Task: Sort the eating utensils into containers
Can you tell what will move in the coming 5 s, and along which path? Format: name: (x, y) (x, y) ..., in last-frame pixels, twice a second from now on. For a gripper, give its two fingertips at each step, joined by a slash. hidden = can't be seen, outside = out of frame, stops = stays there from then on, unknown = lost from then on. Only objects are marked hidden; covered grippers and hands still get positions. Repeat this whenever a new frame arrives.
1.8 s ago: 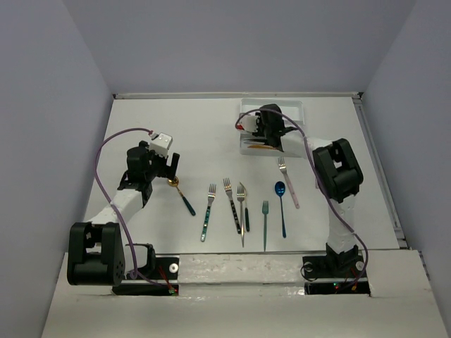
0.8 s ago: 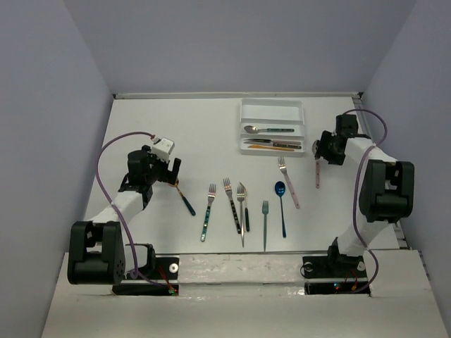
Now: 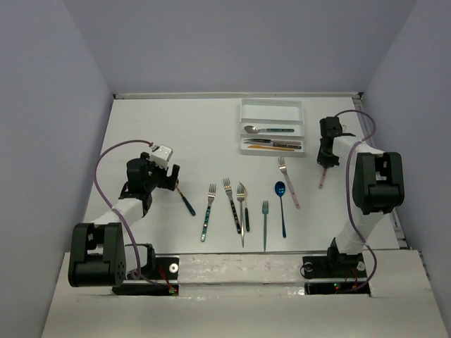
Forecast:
pink-handled spoon: (327, 163) hidden (272, 121) (271, 126) stops
pink-handled fork: (288, 182) (288, 182) (288, 182) (288, 182) (288, 182) (288, 182) (288, 182) (289, 182) (293, 182) (297, 183) (288, 112)
robot's left gripper: (156, 165)/(177, 173) (150, 151)/(172, 157) (147, 152)/(169, 156) (146, 152)/(169, 156) (146, 152)/(169, 156) (146, 152)/(169, 156) (146, 151)/(169, 155) (144, 137)/(166, 141) (134, 144)/(157, 148) (131, 160)/(154, 164) (131, 158)/(154, 162)
robot's right gripper: (328, 166)/(328, 166) (298, 97)/(298, 97) (276, 122)/(276, 122) (269, 124)/(269, 123) (270, 125)/(270, 119) (273, 111)/(286, 99) (276, 168)/(288, 166) (288, 184)/(297, 184) (291, 184)/(295, 184) (297, 185)/(297, 185) (301, 111)/(301, 111)

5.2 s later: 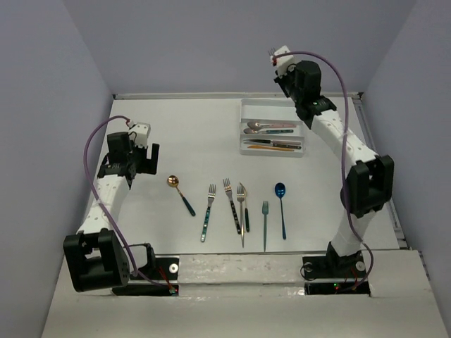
pink-handled fork: (283, 73) (268, 97) (267, 112) stops
blue spoon: (282, 208) (282, 208) (282, 208) (282, 208) (282, 208) (282, 208) (282, 206) (285, 197) (278, 131) (272, 120) (271, 121)
robot's right gripper: (287, 77)/(287, 77) (269, 97)/(269, 96) (268, 110)/(268, 109) (269, 107)/(268, 101) (274, 85)/(280, 76) (267, 177)/(285, 175) (273, 209)/(289, 209) (284, 202)/(284, 202) (279, 126)/(279, 126) (266, 115)/(266, 115) (266, 121)/(265, 119)

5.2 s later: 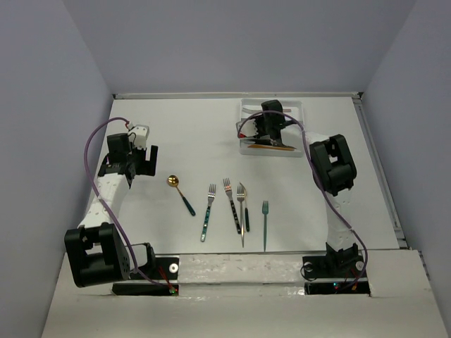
teal fork: (265, 224) (265, 224) (265, 224) (265, 224) (267, 224) (269, 194) (269, 144) (270, 102) (268, 108) stops
robot's right gripper: (266, 124)/(265, 116) (262, 103)/(269, 88) (244, 182)/(263, 179) (259, 214)/(273, 214) (266, 222)/(266, 222) (261, 151)/(261, 151) (260, 90)/(260, 90) (265, 99)/(265, 99) (263, 107)/(264, 102) (260, 102)/(265, 88) (238, 133)/(253, 128)

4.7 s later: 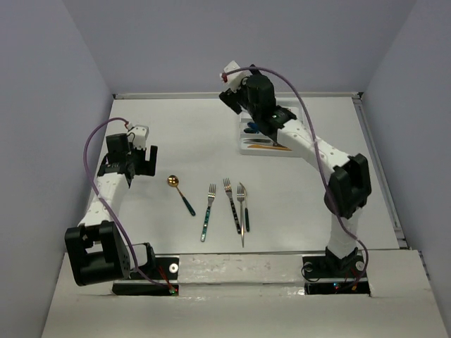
gold fork with dark handle: (246, 208) (246, 208) (247, 208) (254, 203) hidden hidden hidden hidden hidden hidden (271, 114)
robot's left gripper: (130, 162)/(153, 166) (129, 157)/(153, 162) (128, 156)/(152, 161) (127, 156)/(151, 161) (127, 156)/(151, 161) (138, 152)/(160, 158) (171, 155)/(189, 165) (167, 153)/(185, 163) (165, 153)/(184, 163) (163, 152)/(183, 162) (149, 150)/(171, 160)
robot's right gripper: (236, 95)/(255, 79) (235, 201)/(246, 196) (247, 220)/(254, 218) (251, 214)/(257, 212) (263, 200)/(263, 200) (266, 101)/(266, 101) (271, 107)/(271, 107) (271, 107)/(271, 105) (277, 114)/(278, 107) (280, 100)/(284, 88) (245, 146)/(260, 141)

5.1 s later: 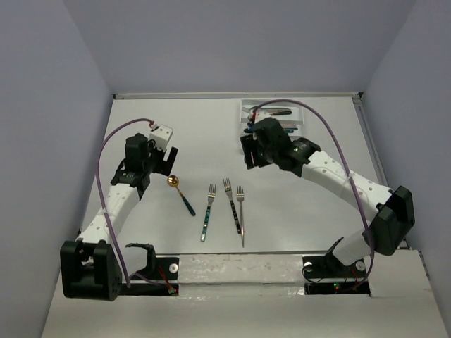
all-silver fork: (242, 214) (242, 214) (241, 214) (245, 215) (247, 215) hidden (248, 106) (265, 112) (266, 115) hidden hidden
robot's left gripper: (147, 152)/(169, 161) (144, 159)/(166, 168) (144, 159)/(166, 168) (144, 160)/(166, 169) (144, 161)/(166, 170) (144, 162)/(166, 171) (150, 158)/(171, 168) (152, 154)/(173, 164) (151, 155)/(172, 164) (151, 155)/(172, 164) (146, 153)/(168, 162)
robot's right gripper: (244, 160)/(258, 156) (237, 210)/(247, 208) (236, 211)/(242, 210) (241, 212)/(245, 211) (246, 211)/(246, 211) (251, 176)/(251, 176) (246, 101)/(246, 101) (267, 105)/(267, 105) (262, 113)/(262, 106) (262, 108)/(266, 94) (231, 92)/(251, 79)

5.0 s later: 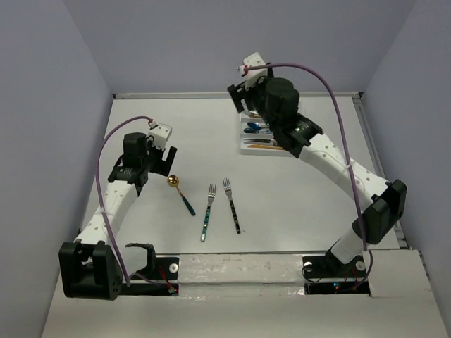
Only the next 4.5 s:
silver fork with black handle: (232, 205) (232, 205) (233, 204) (235, 174) (236, 129) hidden (268, 115) stops
robot's left gripper: (146, 153)/(168, 162) (144, 159)/(167, 168) (144, 159)/(167, 168) (145, 160)/(167, 169) (146, 162)/(168, 172) (148, 168)/(169, 177) (147, 169)/(168, 178) (147, 169)/(168, 177) (147, 168)/(168, 177) (126, 162)/(151, 168)
robot's right gripper: (231, 92)/(251, 79) (222, 206)/(236, 198) (230, 212)/(237, 209) (240, 198)/(240, 198) (259, 92)/(259, 92) (270, 104)/(270, 104) (276, 112)/(277, 111) (277, 114)/(277, 105) (280, 96)/(284, 82) (212, 152)/(229, 145)

